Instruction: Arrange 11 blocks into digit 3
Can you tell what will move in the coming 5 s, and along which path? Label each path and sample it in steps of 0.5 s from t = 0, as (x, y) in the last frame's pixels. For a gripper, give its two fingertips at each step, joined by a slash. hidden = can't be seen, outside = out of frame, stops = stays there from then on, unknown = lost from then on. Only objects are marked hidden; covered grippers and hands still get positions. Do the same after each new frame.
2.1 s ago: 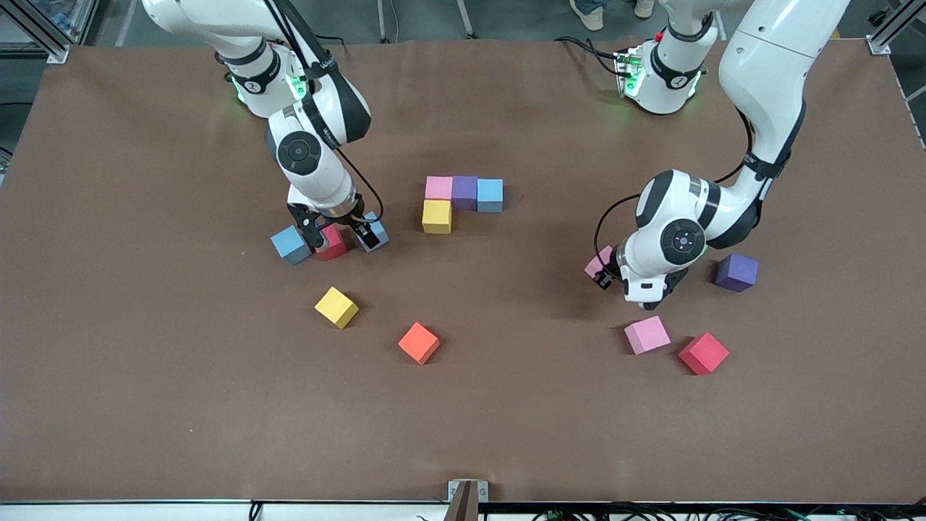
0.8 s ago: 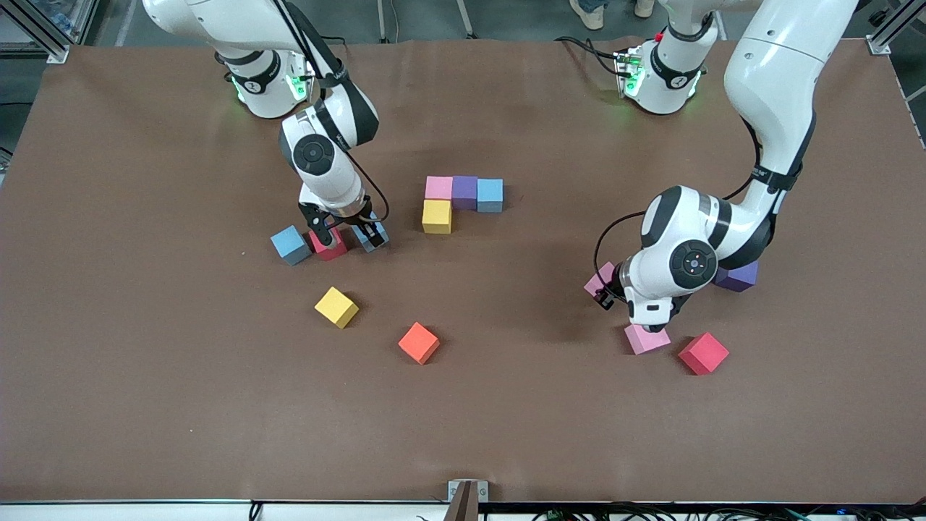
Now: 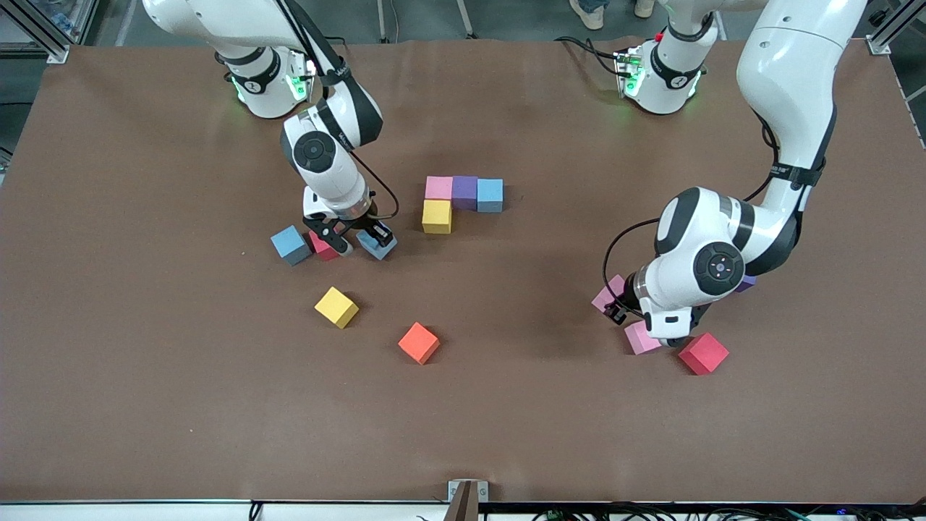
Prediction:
blue block: (378, 242) (396, 252) (411, 254) (425, 252) (430, 246) stops
pink block: (612, 295) (616, 302) (615, 306) (614, 308) (619, 300) (619, 294) (621, 291) (618, 281) stops
robot's left gripper: (610, 309)/(624, 291) (614, 317)/(628, 298) (612, 320)/(627, 301) (613, 323)/(627, 304) (617, 315)/(632, 296) (618, 308)/(633, 289) (618, 308)/(634, 289) (614, 293)/(631, 273) stops
robot's right gripper: (369, 232)/(384, 243) (384, 245)/(404, 249) (397, 256)/(419, 256) (410, 253)/(431, 253) (417, 245)/(438, 246) (417, 245)/(438, 246) (421, 242)/(441, 243) stops

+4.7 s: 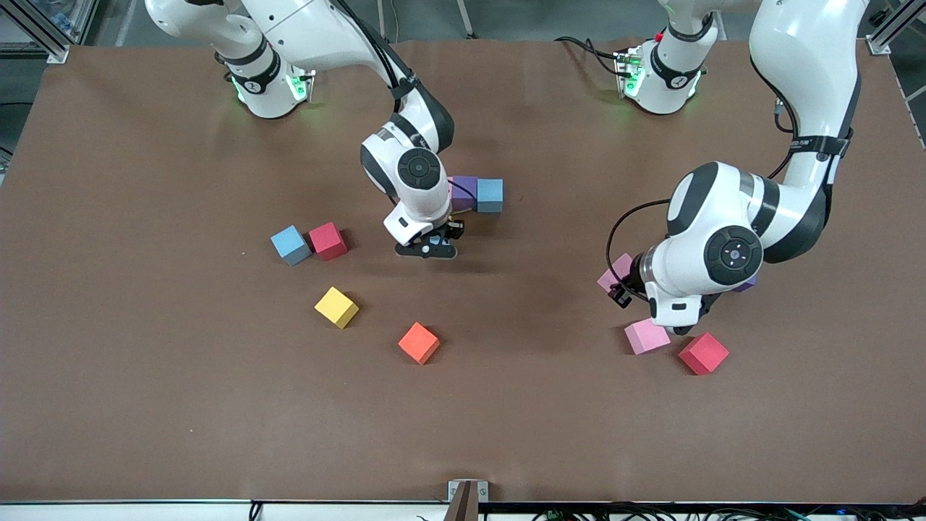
pink block: (618, 275) (616, 275) (603, 272) (596, 276) (585, 272) (567, 267) (550, 259) (545, 254) (538, 256) (521, 261) (492, 257)
robot's left gripper: (615, 289)/(632, 270) (614, 289)/(631, 270) (601, 286)/(618, 268) (592, 289)/(610, 271) (581, 287)/(600, 269) (570, 287)/(589, 269) (538, 268)/(553, 248) (550, 269)/(565, 248) (539, 267)/(552, 245) (522, 276)/(528, 253) (488, 268)/(490, 246)
robot's right gripper: (424, 239)/(445, 240) (424, 239)/(444, 240) (424, 239)/(444, 240) (424, 239)/(444, 240) (417, 239)/(451, 241) (412, 237)/(449, 239) (409, 238)/(446, 239) (411, 241)/(448, 243) (401, 243)/(441, 248) (323, 262)/(364, 277) (281, 282)/(317, 305)

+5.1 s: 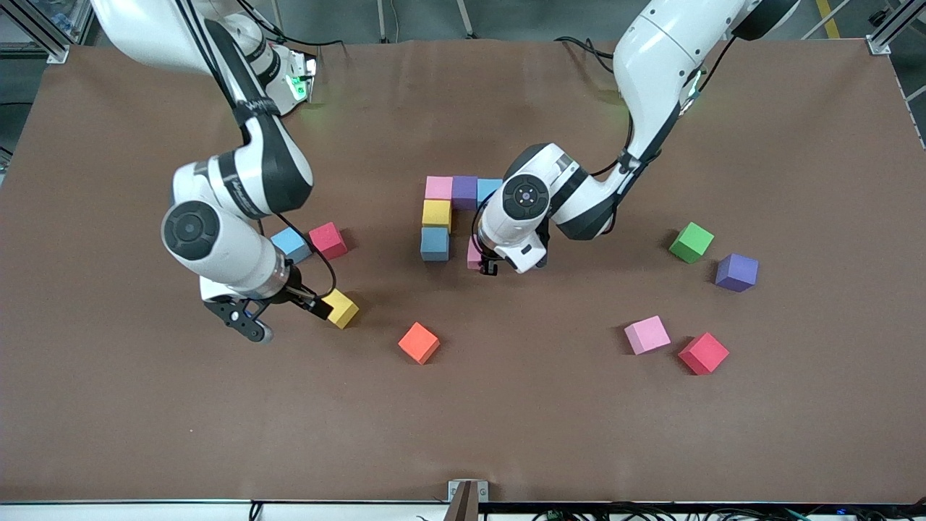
pink block: (483, 255) (479, 252) (475, 251) (467, 246) stops
yellow block: (336, 307) (336, 307) (336, 307) (336, 307) (338, 309) (339, 311) (356, 310) (392, 303) (403, 297) stops
robot's left gripper: (483, 265)/(484, 242) (480, 262)/(479, 240) (477, 263)/(474, 242) (468, 256)/(466, 235) (465, 256)/(464, 235) (466, 257)/(466, 236) (465, 256)/(465, 236) (464, 256)/(463, 235) (463, 256)/(462, 235) (463, 258)/(462, 231) (462, 258)/(463, 224)
robot's right gripper: (290, 288)/(325, 311) (309, 302)/(339, 326) (312, 303)/(342, 325) (318, 298)/(348, 319) (323, 299)/(352, 318) (329, 301)/(348, 313) (342, 304)/(360, 315) (384, 295)/(406, 298) (387, 294)/(409, 294) (387, 293)/(409, 292) (388, 281)/(410, 281)

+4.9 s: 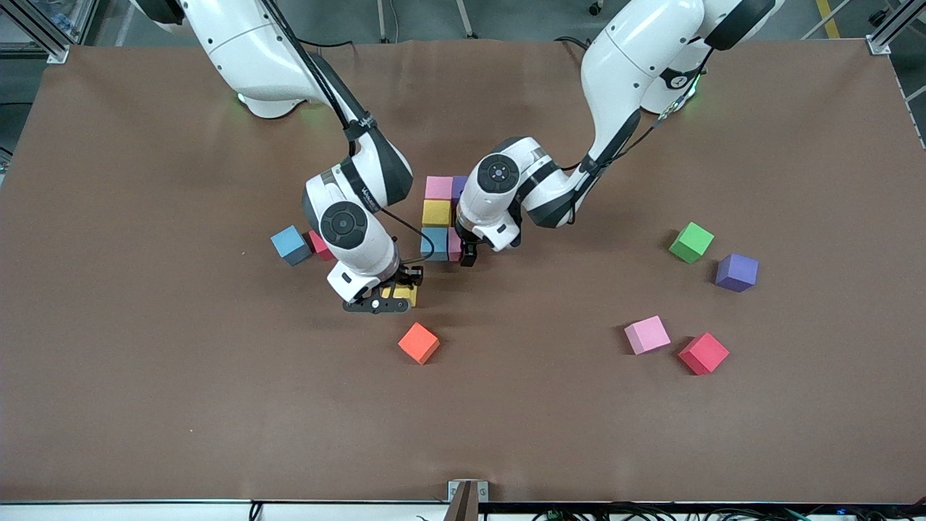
yellow block: (402, 292) (411, 289) (420, 286) (429, 282) (435, 278) (435, 278) (435, 277) (436, 273) (438, 267) stops
robot's left gripper: (462, 259)/(463, 225) (460, 256)/(463, 221) (478, 271)/(487, 234) (557, 308)/(580, 273) (616, 327)/(648, 300) (649, 343)/(688, 326) (655, 356)/(696, 347) (649, 348)/(689, 339) (637, 346)/(674, 333) (633, 341)/(666, 330) (634, 344)/(655, 335)
robot's right gripper: (388, 286)/(410, 286) (396, 280)/(419, 279) (405, 284)/(427, 283) (415, 280)/(437, 279) (423, 276)/(445, 274) (422, 276)/(443, 275) (421, 275)/(443, 274) (421, 272)/(443, 271) (424, 267)/(445, 265) stops

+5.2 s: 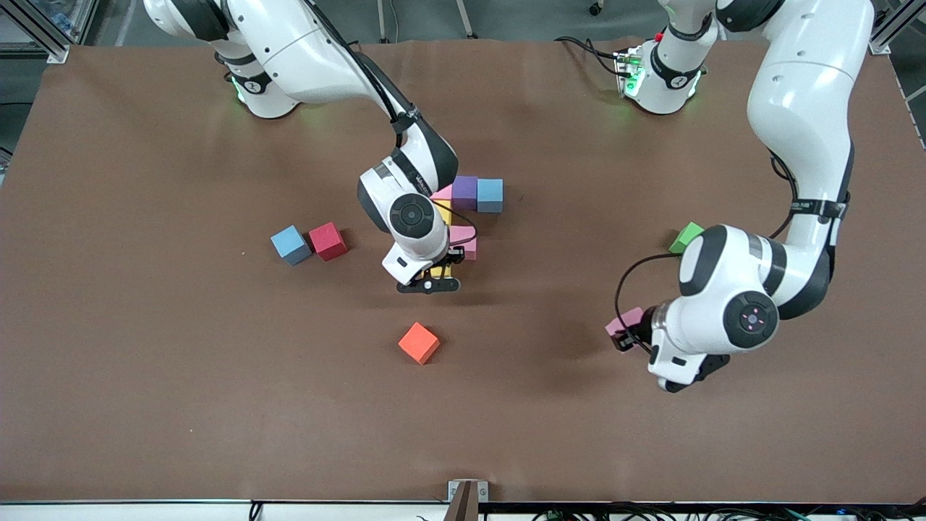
pink block: (628, 327) (591, 314) (580, 309) (554, 296) (534, 287) (528, 282) (528, 282) (529, 280) (528, 271) (524, 260) (522, 257)
robot's left gripper: (621, 337)/(642, 326) (584, 324)/(603, 310) (574, 321)/(591, 304) (549, 309)/(567, 293) (530, 299)/(547, 281) (525, 296)/(541, 277) (524, 295)/(541, 277) (524, 295)/(541, 277) (523, 282)/(537, 262) (518, 276)/(525, 253) (519, 271)/(521, 249)
robot's right gripper: (425, 264)/(446, 263) (425, 264)/(446, 263) (422, 261)/(444, 261) (422, 261)/(444, 261) (422, 261)/(444, 261) (407, 261)/(443, 262) (411, 267)/(449, 268) (383, 275)/(424, 278) (332, 292)/(372, 302) (284, 295)/(325, 307) (282, 290)/(322, 306)

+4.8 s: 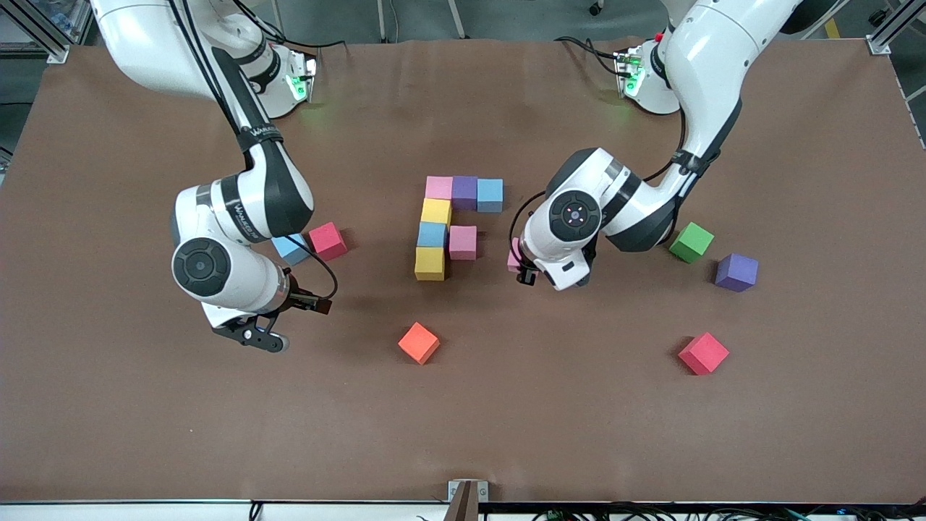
pink block: (524, 256) (519, 258) (518, 256) (502, 246) (498, 243) (499, 244) (498, 245) (492, 246) stops
red block: (328, 242) (328, 242) (328, 242) (328, 242) (328, 242) (328, 242) (328, 242) (328, 242) (333, 253) (352, 281) (381, 291)
robot's left gripper: (521, 269)/(526, 247) (518, 270)/(520, 248) (519, 268)/(518, 246) (505, 259)/(503, 238) (498, 254)/(495, 233) (499, 255)/(497, 235) (497, 256)/(497, 236) (492, 257)/(492, 237) stops
robot's right gripper: (280, 293)/(321, 306) (283, 287)/(321, 308) (286, 278)/(320, 302) (280, 241)/(307, 268) (298, 228)/(316, 257) (305, 228)/(321, 258) (318, 227)/(332, 256) (319, 230)/(331, 253) (323, 244)/(333, 260) (338, 275)/(354, 289) (366, 288)/(387, 295)

